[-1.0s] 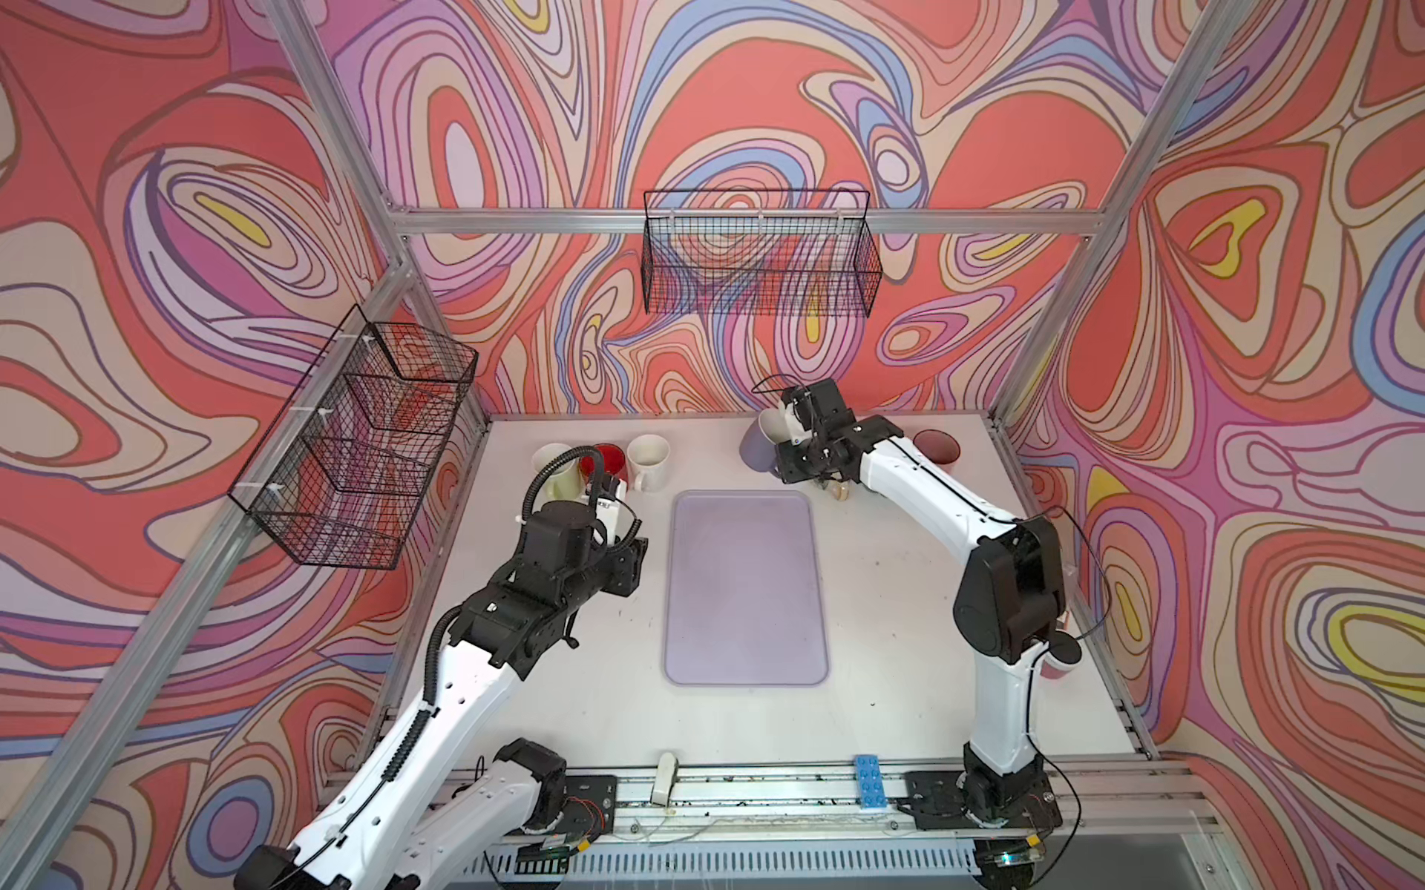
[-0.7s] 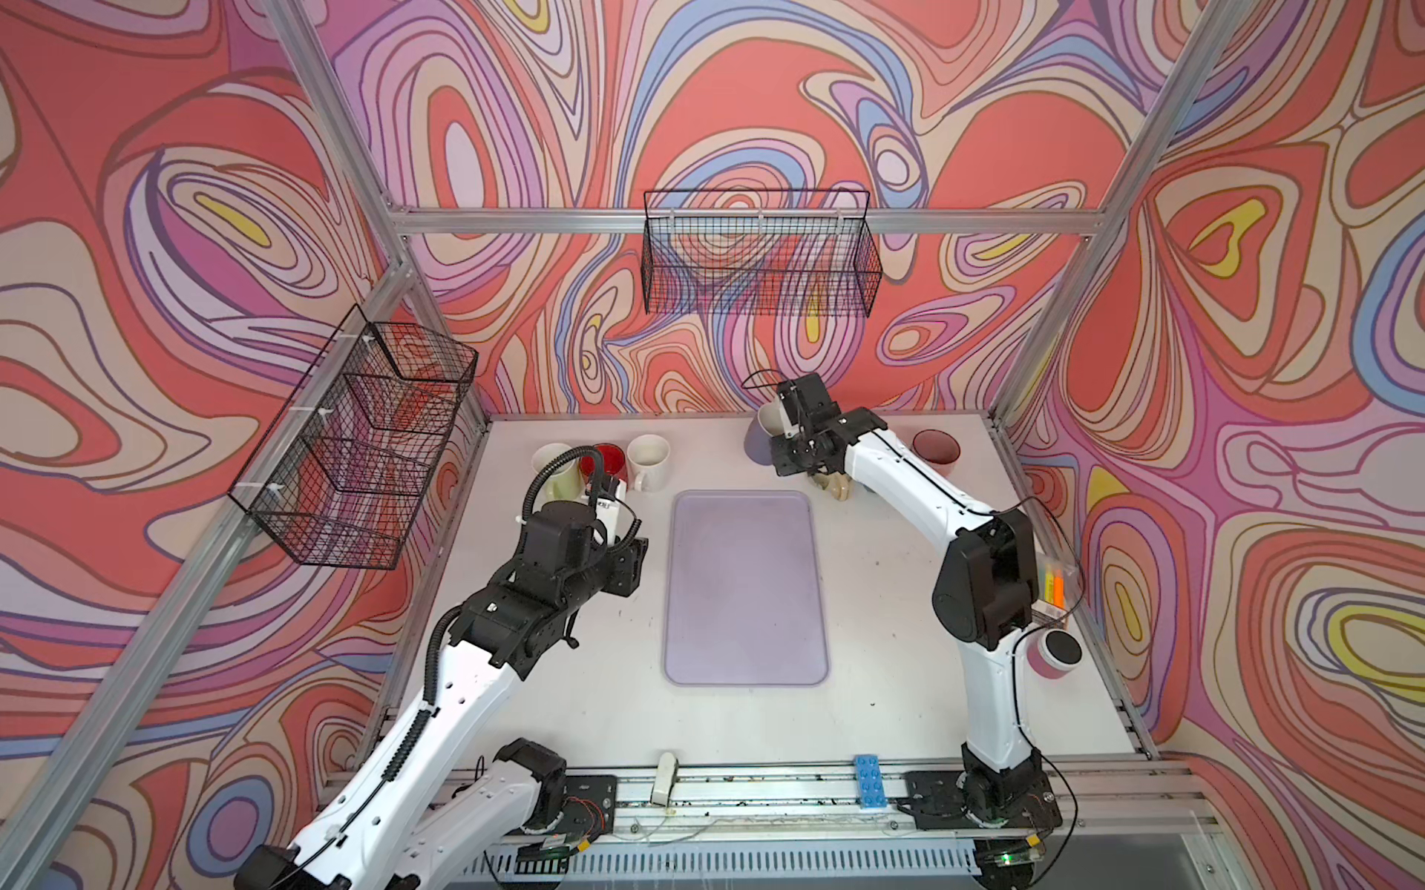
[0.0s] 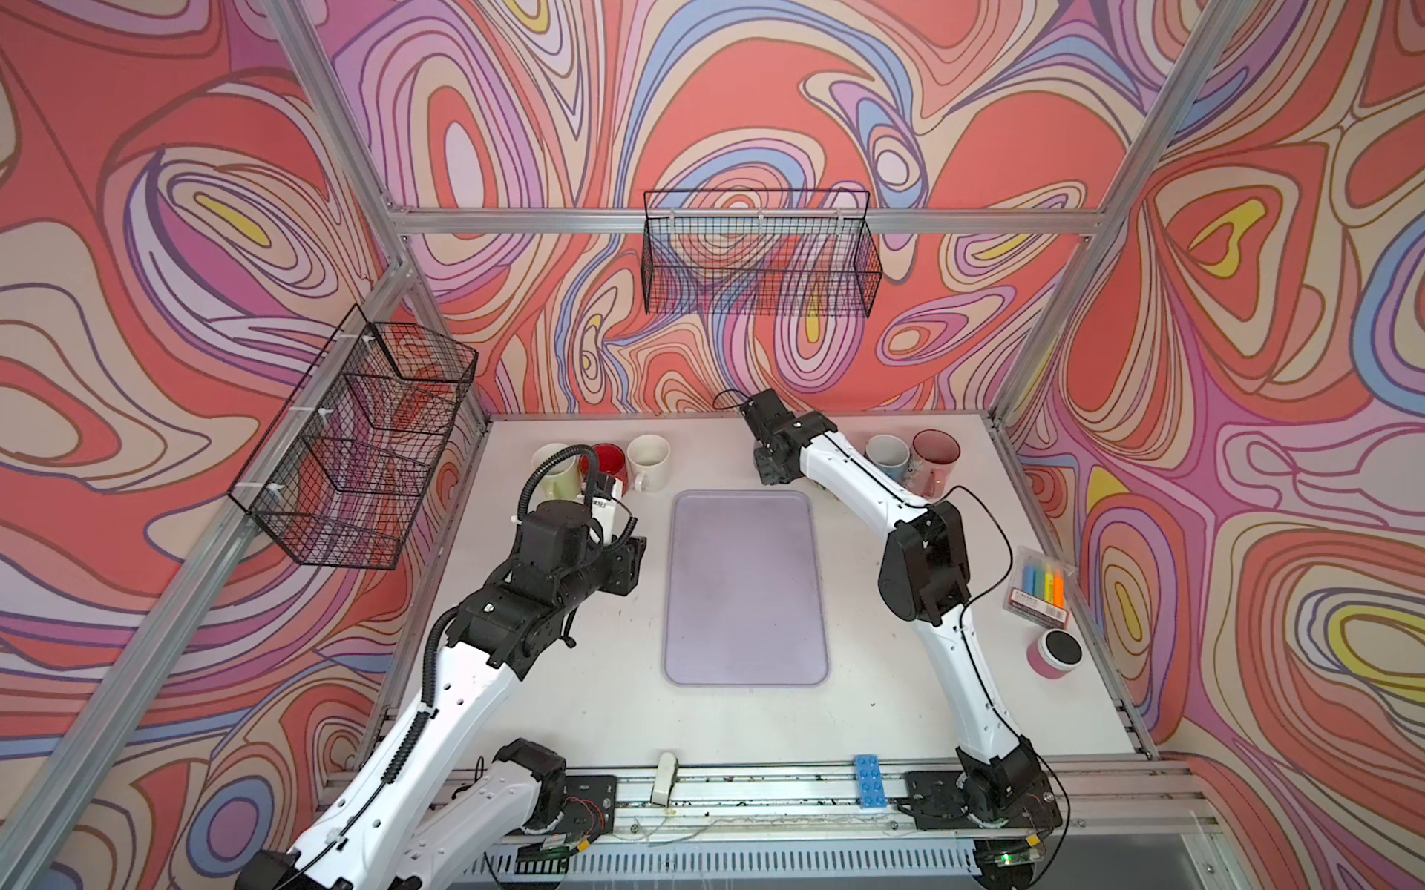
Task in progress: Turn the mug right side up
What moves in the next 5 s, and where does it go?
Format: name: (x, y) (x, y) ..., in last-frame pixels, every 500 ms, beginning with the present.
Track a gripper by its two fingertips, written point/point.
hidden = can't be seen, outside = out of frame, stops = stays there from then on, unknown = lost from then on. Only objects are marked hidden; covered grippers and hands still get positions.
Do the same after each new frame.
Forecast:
robot's left gripper: (612, 535)/(644, 542) (615, 536)/(647, 543) (615, 536)/(647, 543) (615, 536)/(647, 543) (614, 536)/(647, 543) (614, 536)/(647, 543) (614, 536)/(646, 542) (599, 534)/(638, 539) (538, 545)/(595, 532) stops
robot's right gripper: (786, 466)/(791, 465) (789, 469)/(794, 468) (787, 472)/(792, 471) (786, 474)/(791, 473) (785, 474)/(790, 473) (783, 474)/(791, 472) (777, 460)/(791, 458) (813, 441)/(845, 439) (907, 506)/(963, 513) (918, 541)/(969, 553) (922, 511)/(970, 522)

